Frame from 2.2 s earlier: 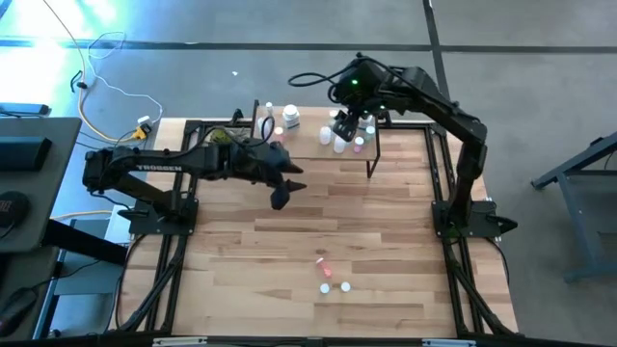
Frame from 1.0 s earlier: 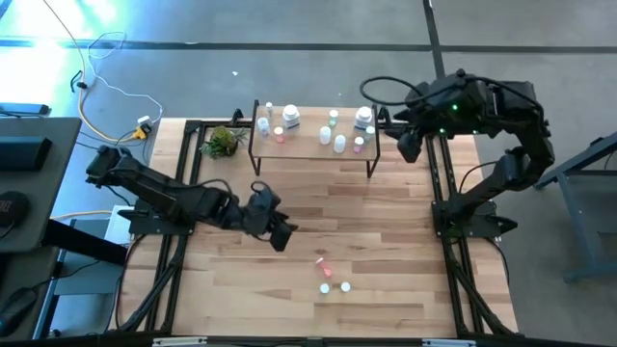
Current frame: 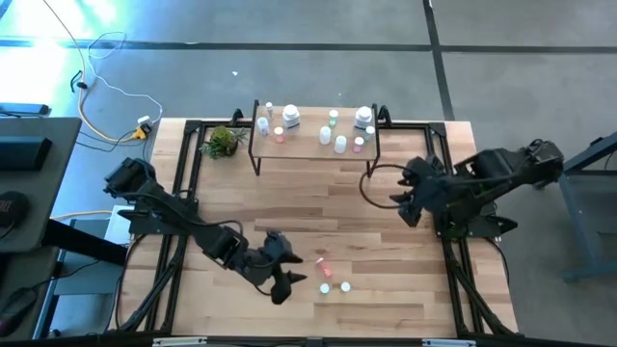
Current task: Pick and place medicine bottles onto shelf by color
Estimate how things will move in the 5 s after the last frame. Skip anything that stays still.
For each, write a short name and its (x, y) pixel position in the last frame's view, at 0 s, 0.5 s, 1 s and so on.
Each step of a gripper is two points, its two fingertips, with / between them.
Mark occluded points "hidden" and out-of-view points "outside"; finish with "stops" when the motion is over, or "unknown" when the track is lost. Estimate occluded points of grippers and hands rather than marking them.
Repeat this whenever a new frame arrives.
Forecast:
robot's left gripper: (303, 262)/(307, 277) (316, 274)/(316, 291) (322, 280)/(321, 297) (323, 277)/(322, 294) (325, 275)/(324, 292) (326, 283)/(324, 299) (326, 282)/(325, 298) (326, 272)/(329, 286) (313, 244)/(316, 260) (299, 223)/(303, 240) (291, 225)/(295, 241)
robot's right gripper: (391, 197)/(398, 184) (389, 209)/(398, 198) (387, 210)/(396, 199) (387, 210)/(396, 199) (387, 207)/(395, 196) (387, 207)/(395, 196) (387, 207)/(395, 196) (383, 214)/(391, 203) (374, 250)/(379, 235) (361, 279)/(362, 263) (357, 290)/(356, 274)

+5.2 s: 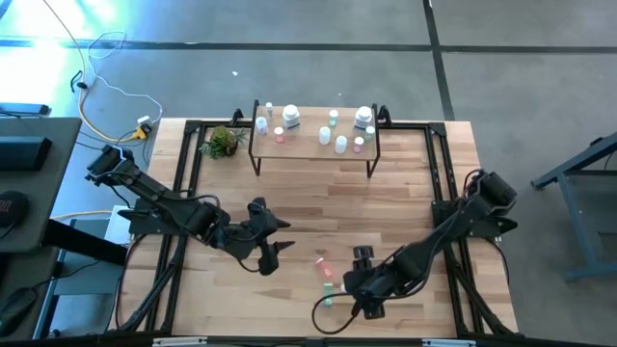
yellow medicine bottle: (345, 286) hidden hidden hidden hidden (340, 228) (343, 169) (346, 126) (347, 112) (346, 109) (348, 114)
robot's left gripper: (291, 226)/(295, 242) (291, 226)/(295, 242) (291, 226)/(295, 242) (290, 225)/(294, 241) (291, 218)/(296, 233) (293, 203)/(300, 217) (293, 184)/(302, 196) (290, 163)/(299, 175) (289, 151)/(299, 162) (288, 139)/(297, 150) (293, 138)/(302, 149)
robot's right gripper: (353, 293)/(351, 277) (346, 292)/(343, 277) (346, 293)/(343, 280) (346, 292)/(345, 285) (340, 277)/(339, 270) (340, 232)/(341, 225) (338, 177)/(340, 170) (345, 125)/(348, 119) (342, 114)/(346, 108) (343, 104)/(348, 99) (344, 119)/(347, 114)

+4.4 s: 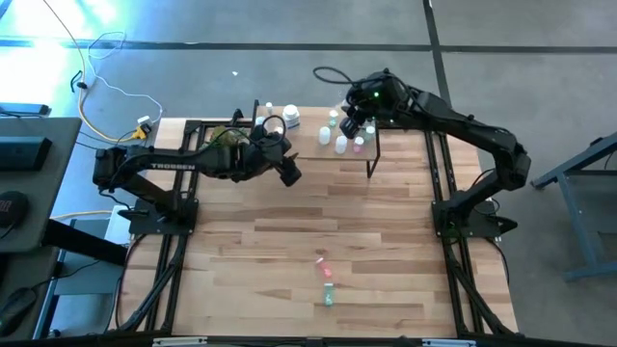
yellow medicine bottle: (346, 108) (348, 113) hidden hidden hidden hidden hidden hidden hidden hidden (350, 133)
robot's left gripper: (288, 141)/(297, 153) (292, 139)/(300, 150) (295, 137)/(305, 148) (296, 137)/(305, 148) (296, 137)/(305, 148) (296, 137)/(305, 148) (296, 137)/(305, 148) (296, 138)/(305, 148) (296, 139)/(305, 151) (302, 153)/(308, 166) (299, 176)/(302, 190)
robot's right gripper: (343, 108)/(347, 103) (345, 114)/(349, 109) (346, 132)/(348, 127) (347, 133)/(350, 128) (348, 134)/(351, 129) (349, 135)/(352, 130) (349, 136)/(354, 127) (348, 133)/(354, 125) (349, 123)/(357, 115) (345, 132)/(353, 126) (345, 171)/(353, 164)

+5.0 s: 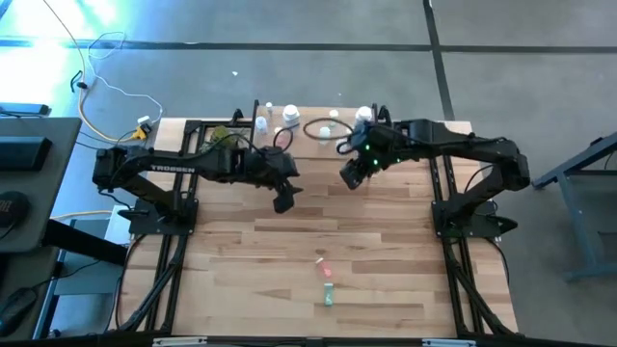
pink medicine bottle: (324, 267) (324, 267) (324, 267) hidden hidden hidden hidden hidden hidden hidden (293, 256)
robot's left gripper: (299, 176)/(302, 190) (293, 202)/(297, 215) (274, 218)/(279, 232) (249, 215)/(253, 230) (243, 212)/(248, 226) (244, 212)/(249, 225) (244, 212)/(249, 225) (244, 223)/(248, 237) (275, 242)/(275, 257) (293, 252)/(291, 266) (295, 252)/(293, 266)
robot's right gripper: (345, 171)/(353, 164) (351, 206)/(358, 198) (350, 230)/(360, 221) (333, 254)/(343, 244) (326, 265)/(336, 255) (325, 274)/(333, 264) (328, 275)/(333, 270) (326, 273)/(329, 269) (323, 277)/(325, 272) (311, 277)/(313, 272) (299, 268)/(300, 263)

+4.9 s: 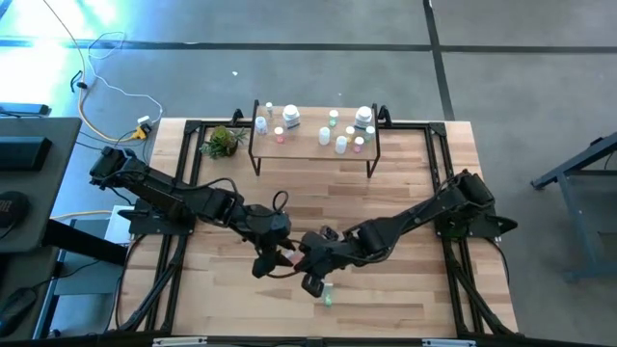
pink medicine bottle: (293, 256) (292, 255) (292, 254) (291, 254) (288, 248) (287, 224) (284, 187) (274, 150) (262, 127) (262, 132) hidden
robot's left gripper: (295, 252)/(293, 266) (295, 254)/(293, 263) (295, 254)/(294, 261) (294, 254)/(293, 261) (285, 242)/(285, 249) (285, 218)/(286, 224) (284, 185)/(285, 192) (280, 145)/(281, 153) (257, 121)/(259, 128) (259, 131)/(260, 138) (260, 140)/(260, 147)
robot's right gripper: (299, 268)/(301, 264) (298, 267)/(300, 262) (298, 265)/(300, 260) (297, 266)/(301, 256) (300, 257)/(305, 245) (309, 232)/(316, 220) (318, 198)/(326, 188) (322, 176)/(331, 167) (323, 165)/(333, 157) stops

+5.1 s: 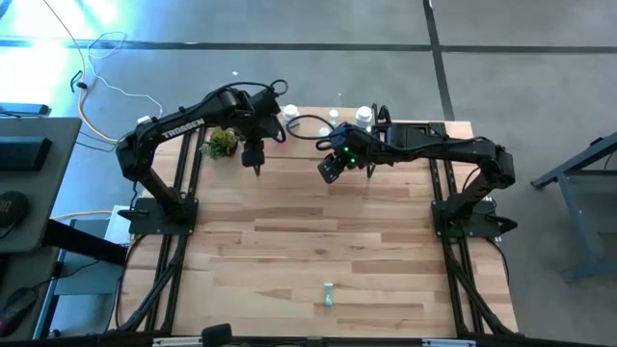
robot's left gripper: (259, 140)/(260, 147) (259, 141)/(260, 147) (259, 140)/(259, 147) (260, 140)/(259, 147) (259, 136)/(259, 146) (260, 134)/(260, 144) (262, 124)/(263, 135) (269, 141)/(269, 151) (274, 185)/(272, 194) (264, 214)/(261, 224) (255, 223)/(253, 234)
robot's right gripper: (324, 162)/(334, 155) (323, 168)/(332, 160) (322, 174)/(331, 165) (324, 174)/(333, 166) (324, 175)/(334, 166) (324, 175)/(334, 166) (326, 176)/(336, 169) (331, 199)/(341, 192) (335, 228)/(346, 222) (330, 264)/(342, 260) (320, 287)/(332, 283)

